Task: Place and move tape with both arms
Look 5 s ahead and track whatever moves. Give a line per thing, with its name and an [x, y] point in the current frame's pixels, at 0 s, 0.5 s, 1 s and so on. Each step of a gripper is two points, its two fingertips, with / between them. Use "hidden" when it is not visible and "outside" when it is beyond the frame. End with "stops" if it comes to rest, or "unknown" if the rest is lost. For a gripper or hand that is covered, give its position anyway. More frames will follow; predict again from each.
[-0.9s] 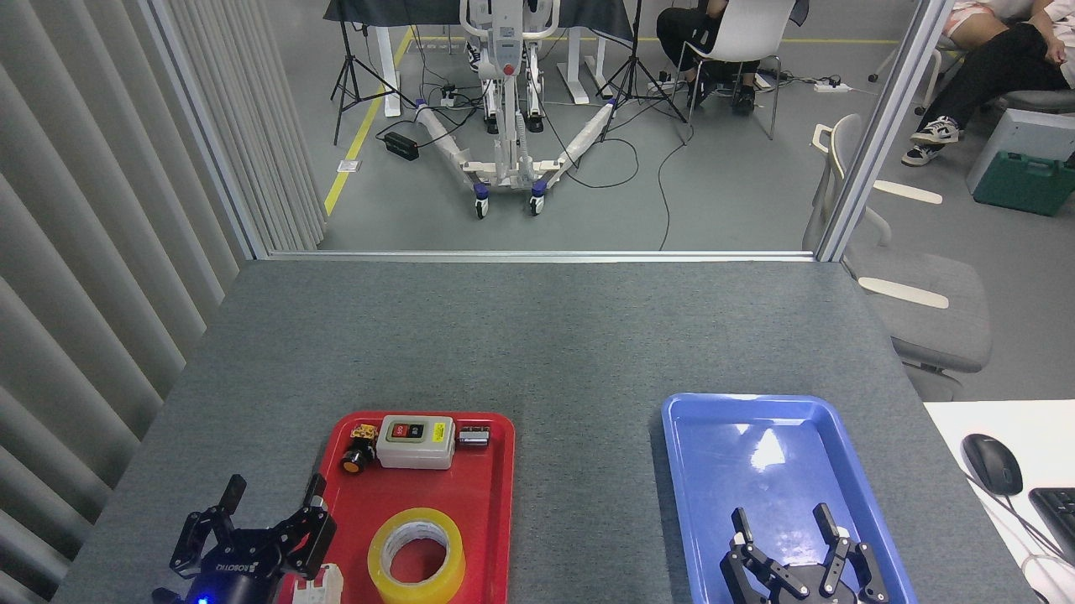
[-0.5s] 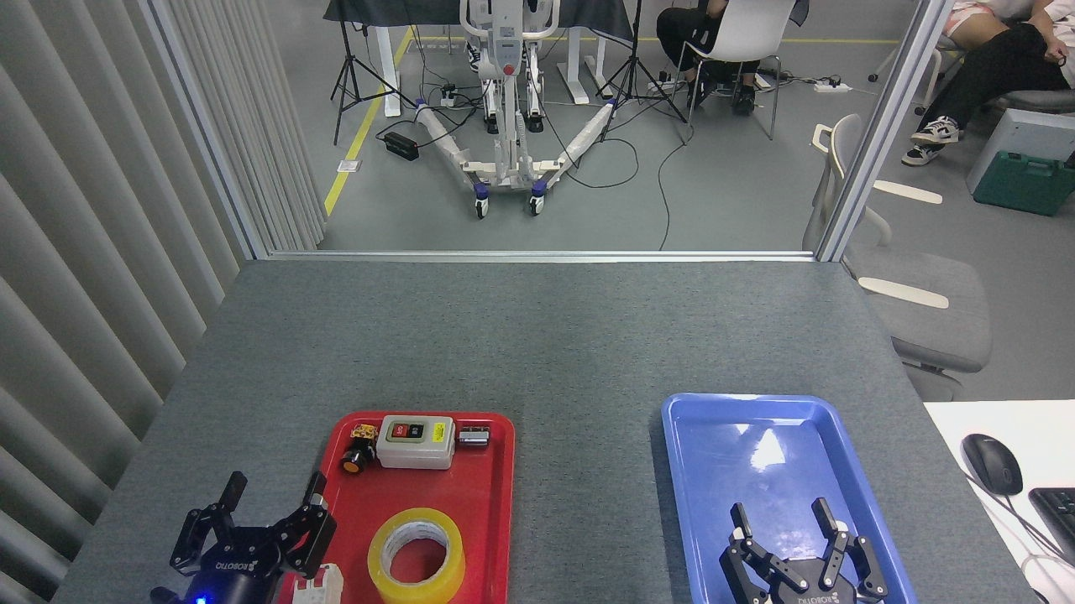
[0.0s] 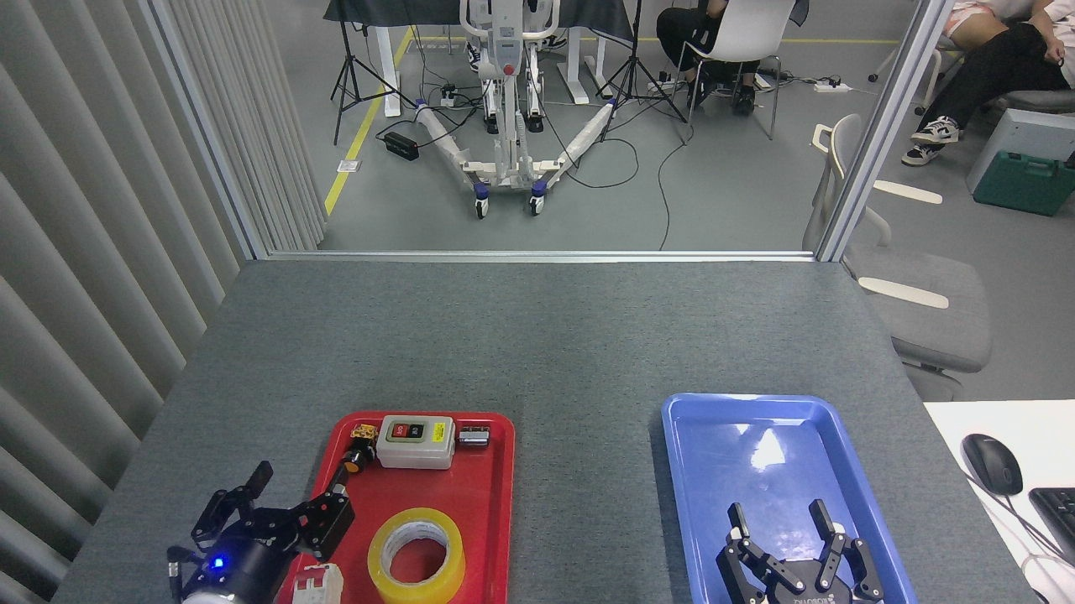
yellow tape roll: [417, 557] [417, 557] [417, 557] [417, 557] [416, 558] [483, 499] [572, 472] [611, 504] [619, 530] [635, 543] [723, 522]
robot's left gripper: [274, 465]/[343, 468] [344, 446]/[397, 483] [331, 497]/[384, 529] [351, 507]/[405, 537] [381, 536]/[386, 538] [452, 489]/[452, 489] [573, 454]/[573, 454] [595, 485]/[595, 485] [609, 511]/[609, 512] [584, 488]/[601, 511] [455, 434]/[472, 436]
robot's right gripper: [811, 499]/[735, 504] [818, 502]/[742, 505] [818, 506]/[742, 508] [818, 509]/[742, 511] [817, 510]/[741, 511] [817, 509]/[741, 511] [738, 513]/[673, 551] [680, 517]/[624, 583] [592, 550]/[566, 587] [581, 567]/[581, 567] [664, 518]/[646, 533]

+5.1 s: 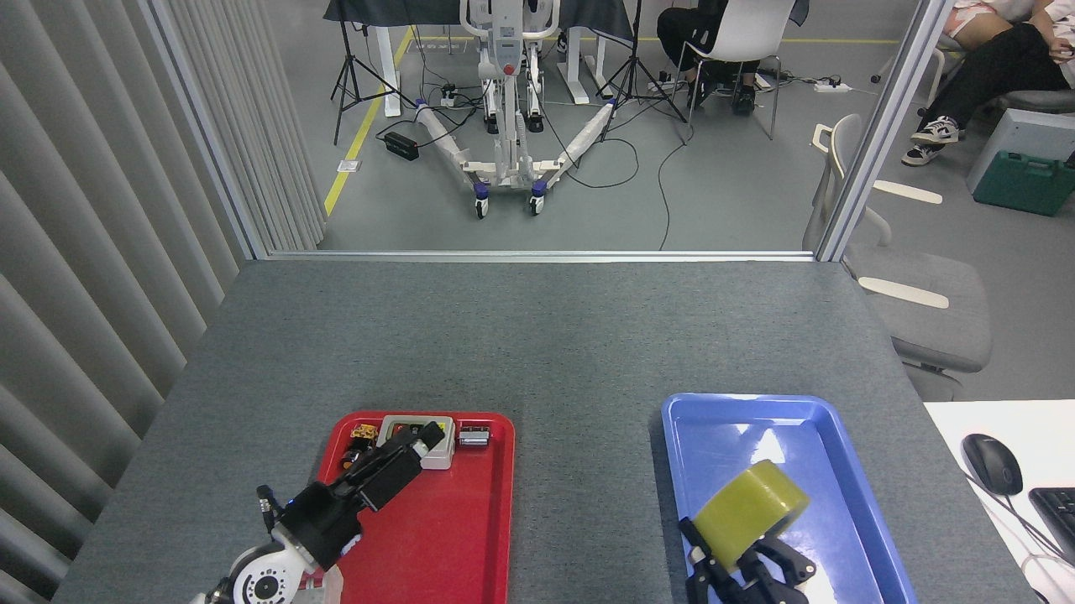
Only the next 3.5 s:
yellow tape roll: [749, 513] [853, 492] [863, 507] [819, 523] [790, 517] stops
robot's left gripper: [412, 431]/[438, 427] [343, 446]/[413, 454] [334, 456]/[402, 456] [314, 458]/[385, 460] [312, 458]/[383, 461] [286, 455]/[359, 456] stops
robot's right gripper: [703, 504]/[684, 516] [797, 486]/[797, 486] [827, 501]/[797, 506] [829, 510]/[767, 522] [831, 513]/[763, 525] [882, 478]/[803, 479] [884, 481]/[804, 481] [856, 489]/[778, 493]

